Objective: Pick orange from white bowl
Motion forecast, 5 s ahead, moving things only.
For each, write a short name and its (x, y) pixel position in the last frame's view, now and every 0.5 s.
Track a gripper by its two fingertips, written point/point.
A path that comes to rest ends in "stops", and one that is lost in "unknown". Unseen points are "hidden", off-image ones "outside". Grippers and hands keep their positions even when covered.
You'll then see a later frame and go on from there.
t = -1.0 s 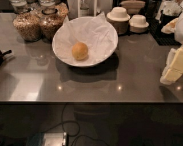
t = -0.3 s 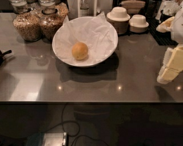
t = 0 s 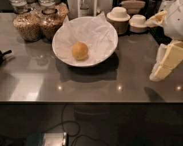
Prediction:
robot gripper: (146, 24)/(153, 79) (123, 10)/(140, 76) (104, 3)/(128, 77) (88, 5)/(116, 77) (74, 16)/(98, 70) (70, 13)/(93, 56) (69, 10)/(91, 50) (69, 9)/(90, 47) (72, 18)/(91, 50) (73, 21)/(89, 49) (75, 30)/(83, 45)

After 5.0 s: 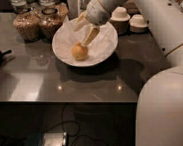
orange: (80, 51) (80, 51) (80, 51) (80, 51) (80, 51) (80, 51) (80, 51) (80, 51) (81, 52) (85, 46) (88, 35)
robot gripper: (75, 30)/(83, 45) (73, 28)/(86, 49) (70, 26)/(90, 54) (72, 32)/(88, 58) (74, 36)/(88, 59) (76, 39)/(87, 60) (75, 40)/(86, 61) (76, 43)/(84, 60) (78, 44)/(84, 60) (81, 38)/(88, 56) (84, 24)/(91, 46)

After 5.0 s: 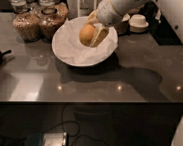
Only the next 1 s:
orange: (88, 35) (92, 31) (93, 34)
robot gripper: (84, 24)/(91, 46) (86, 18)/(95, 45) (84, 19)/(96, 52)

